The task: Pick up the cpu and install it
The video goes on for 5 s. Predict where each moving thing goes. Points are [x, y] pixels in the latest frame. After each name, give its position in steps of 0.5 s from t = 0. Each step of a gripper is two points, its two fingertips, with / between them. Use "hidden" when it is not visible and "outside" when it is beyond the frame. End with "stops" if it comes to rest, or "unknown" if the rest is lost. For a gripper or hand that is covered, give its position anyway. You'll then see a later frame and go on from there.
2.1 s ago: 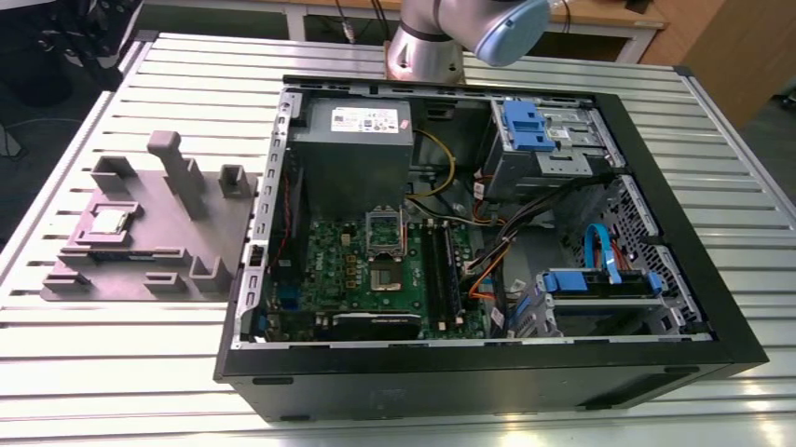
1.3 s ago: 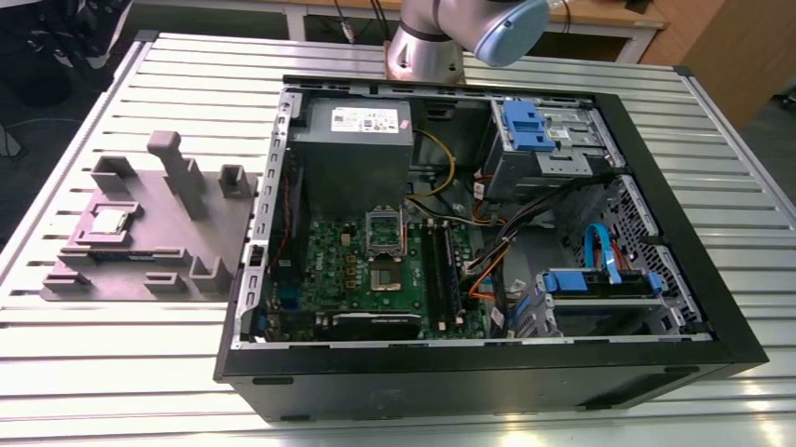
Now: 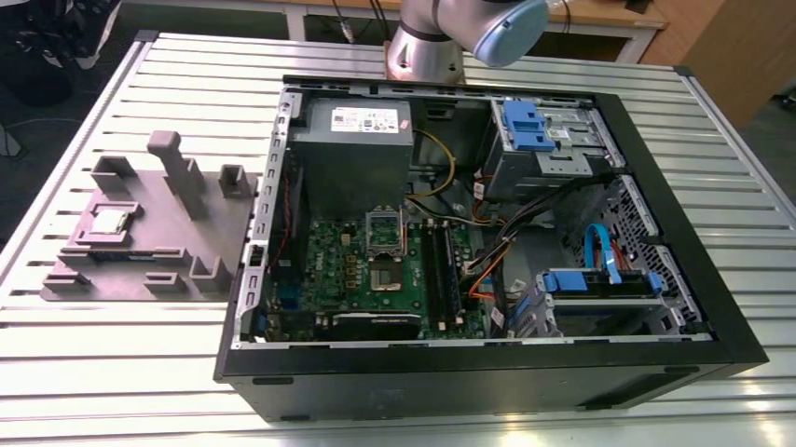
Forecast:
gripper: [95, 95]/[94, 95] [91, 96]/[91, 96] [87, 96]/[87, 96] [83, 96]/[83, 96] [80, 96]/[79, 96] [79, 96]/[79, 96] [79, 96]/[79, 96] [76, 96]/[76, 96] [66, 96]/[65, 96] [57, 96]/[57, 96] [48, 96]/[48, 96]

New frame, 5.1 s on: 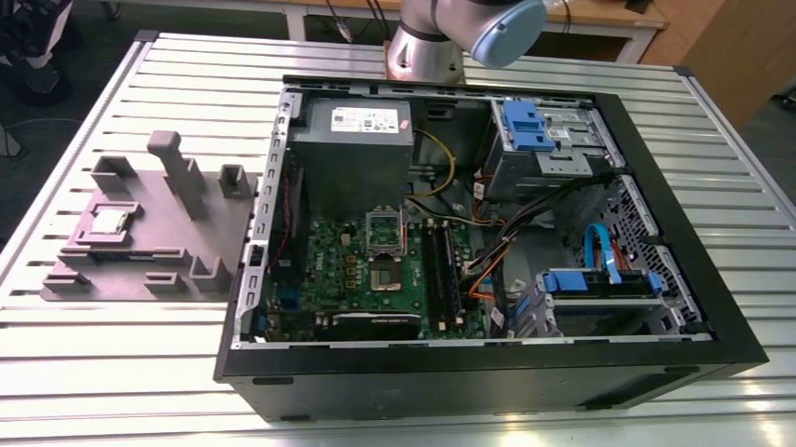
gripper: [46, 96]/[46, 96] [33, 96]/[32, 96] [20, 96]/[20, 96] [15, 96]/[15, 96] [13, 96]/[13, 96] [12, 96]/[12, 96] [16, 97]/[8, 96] [26, 97]/outside [35, 96]/outside [38, 96]/outside [39, 95]/outside

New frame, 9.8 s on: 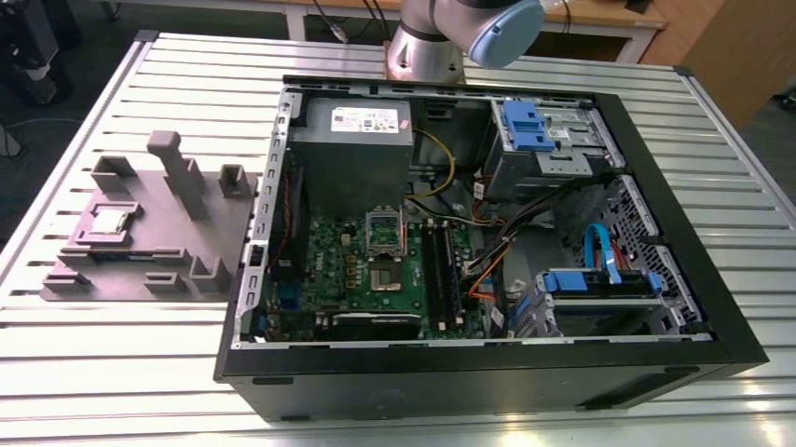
gripper: [47, 107]/outside [48, 108]/outside [48, 109]/outside [49, 109]/outside [50, 111]/outside [50, 111]/outside [56, 119]/outside [58, 121]/outside stops

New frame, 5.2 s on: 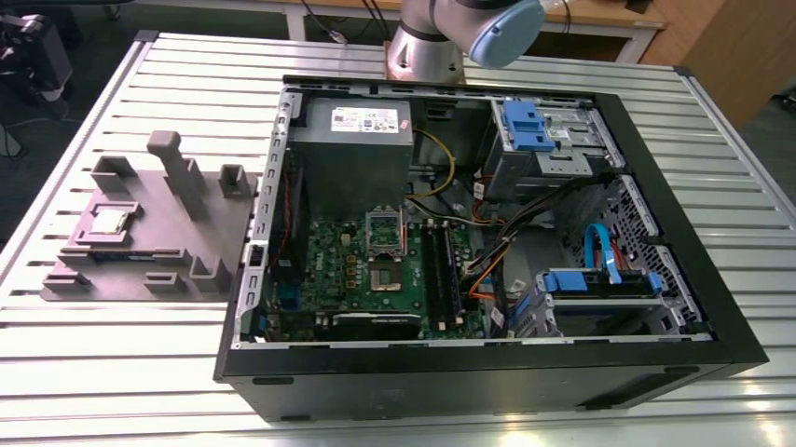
gripper: [60, 125]/[1, 123] [61, 129]/[2, 127] [64, 133]/[6, 131] [65, 135]/[7, 133] [66, 136]/[8, 134] [66, 137]/[9, 135] [67, 138]/[9, 136] [69, 141]/[11, 139] [73, 148]/[17, 146] [77, 153]/[22, 152] [80, 156]/[24, 157]

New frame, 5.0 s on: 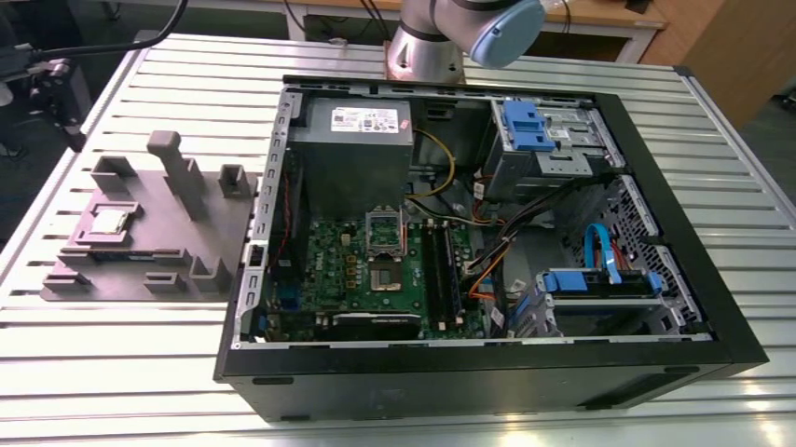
gripper: [80, 156]/[24, 157] [85, 157]/[29, 158] [90, 158]/[35, 159] [95, 163]/[39, 164] [97, 165]/[42, 167] [97, 166]/[42, 167] [97, 167]/[43, 168] stops

